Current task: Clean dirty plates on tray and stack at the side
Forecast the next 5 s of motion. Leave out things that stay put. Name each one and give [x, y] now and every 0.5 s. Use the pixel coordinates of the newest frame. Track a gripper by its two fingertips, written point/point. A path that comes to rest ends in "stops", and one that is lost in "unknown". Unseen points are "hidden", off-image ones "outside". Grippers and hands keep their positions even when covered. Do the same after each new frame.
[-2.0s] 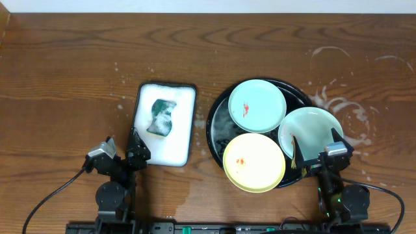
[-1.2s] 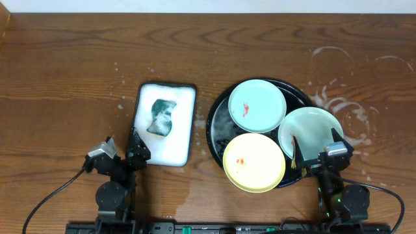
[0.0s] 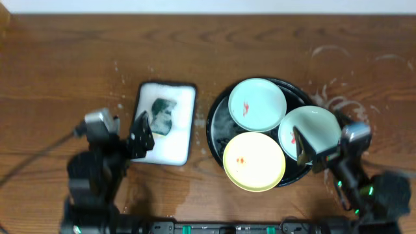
green and yellow sponge: [161, 118] [161, 118] [161, 119] [161, 120] [162, 120] [162, 120] [162, 121] [167, 120] [198, 107] [233, 105] [245, 112]
robot's left gripper: [123, 116]/[152, 113] [134, 107]/[161, 102] [155, 123]/[170, 123] [155, 120]/[168, 120] [157, 103]/[173, 103] [159, 103]/[167, 103] [152, 110]/[171, 110] [159, 119]/[161, 119] [187, 91]/[190, 91] [238, 85]/[240, 85] [253, 113]/[255, 113]
robot's right gripper: [295, 126]/[333, 111] [281, 90]/[313, 83] [275, 88]/[303, 81] [275, 88]/[303, 81] [275, 88]/[303, 82] [274, 88]/[303, 82] [274, 90]/[303, 85] [295, 85]/[309, 83] [285, 92]/[294, 92] [285, 105]/[285, 105] [281, 107]/[281, 107]

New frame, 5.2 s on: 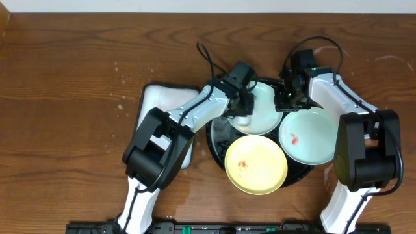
green and yellow sponge: [242, 116] [246, 107] [260, 118] [233, 111] [251, 121] [242, 125] [225, 112] [184, 114] [155, 121] [153, 125] [153, 125]
mint green plate: [254, 108] [253, 109] [254, 109] [249, 109] [251, 110] [248, 113] [248, 113] [255, 106] [262, 102] stops
robot's left gripper: [242, 109]/[244, 110] [247, 100]/[249, 100] [261, 113]/[263, 113] [228, 104]/[230, 104] [250, 114]/[252, 114] [245, 125]/[247, 125] [224, 105]/[227, 106] [175, 89]/[177, 89] [151, 118]/[154, 118] stops
robot's right gripper: [281, 107]/[281, 107] [280, 109]/[280, 109] [281, 110]/[281, 110] [277, 110]/[277, 110] [278, 111]/[278, 111] [276, 112]/[276, 112] [276, 112]/[276, 112] [286, 105]/[286, 105] [293, 91]/[293, 91] [281, 92]/[281, 92] [279, 91]/[279, 91]

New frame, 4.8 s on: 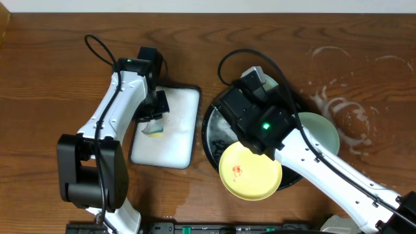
mint green plate: [263, 102] [262, 102] [262, 102] [262, 102] [262, 102] [283, 100] [332, 94] [357, 99] [363, 110] [370, 122] [370, 122]
mint green plate: [307, 142] [307, 142] [307, 142] [307, 142] [307, 142] [307, 142] [307, 142] [307, 142] [307, 142] [307, 142] [304, 123]
robot's right gripper: [282, 91]/[282, 91] [280, 90]/[280, 90] [280, 90]/[280, 90] [280, 90]/[280, 90] [280, 90]/[280, 90] [279, 92]/[279, 92] [350, 95]/[350, 95] [407, 133]/[407, 133] [382, 111]/[392, 122] [341, 134]/[357, 141] [334, 138]/[334, 138]

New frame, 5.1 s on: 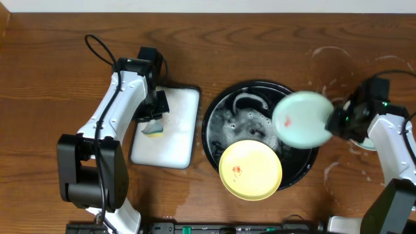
green and yellow sponge: [153, 125] [153, 125] [161, 127] [165, 129] [166, 129] [167, 130] [167, 126] [167, 120] [168, 114] [214, 114] [241, 114]
mint green plate: [304, 120] [261, 114] [259, 114] stops
robot's left gripper: [151, 117]/[154, 116] [151, 117]/[154, 116] [157, 112]/[159, 112] [161, 117]/[173, 117] [156, 118]/[174, 117] [163, 124]/[169, 123] [158, 121]/[172, 119] [171, 125]/[173, 125] [170, 106]/[172, 106] [226, 84]/[228, 84] [255, 118]/[257, 118]
robot's right gripper: [332, 126]/[332, 126] [287, 122]/[287, 122] [287, 98]/[295, 98] [290, 102]/[297, 102] [290, 104]/[297, 104] [290, 104]/[297, 104] [290, 104]/[297, 104] [290, 104]/[297, 104] [291, 97]/[296, 97] [285, 117]/[288, 117] [284, 117]/[284, 117]

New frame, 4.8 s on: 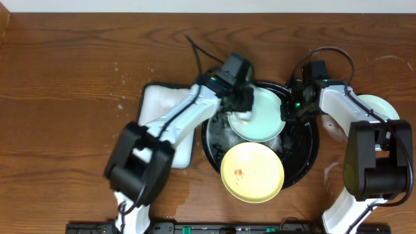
green and yellow sponge: [242, 113] [239, 116] [245, 116] [259, 126] [246, 120] [228, 110] [191, 112] [157, 116] [159, 120] stops
mint green plate: [257, 114] [256, 114] [255, 115] [255, 116] [254, 117] [252, 118] [257, 118] [262, 116] [265, 110] [264, 107] [265, 107]
yellow plate: [252, 172] [250, 172] [248, 172] [247, 172] [244, 173] [241, 174] stops
robot's left gripper: [248, 105]/[250, 105] [249, 118]/[251, 118] [237, 108]/[239, 109] [264, 121]/[266, 121] [232, 108]/[234, 108] [224, 100]/[226, 100] [185, 92]/[187, 92] [156, 113]/[158, 113] stops
robot's right gripper: [284, 117]/[284, 117] [284, 118]/[284, 118] [282, 119]/[282, 119] [283, 120]/[283, 120] [281, 120]/[281, 120] [279, 121]/[279, 121] [280, 122]/[280, 122] [292, 107]/[292, 107] [292, 95]/[292, 95] [283, 94]/[283, 94] [281, 95]/[281, 95]

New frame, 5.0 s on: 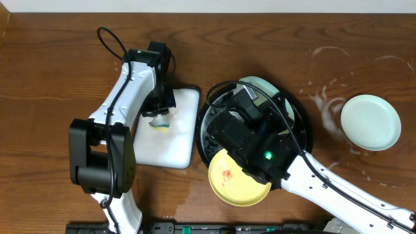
mint green plate: [265, 107] [265, 107] [263, 110] [267, 109] [267, 103] [268, 100] [271, 108] [335, 117] [373, 122] stops
robot's right gripper: [281, 95]/[281, 95] [282, 94]/[282, 94] [277, 97]/[277, 97] [293, 96]/[293, 96] [279, 93]/[279, 93] [283, 91]/[283, 91] [295, 97]/[295, 97] [389, 117]/[389, 117] [393, 119]/[401, 134] [294, 126]/[310, 128] [267, 179]/[271, 179]

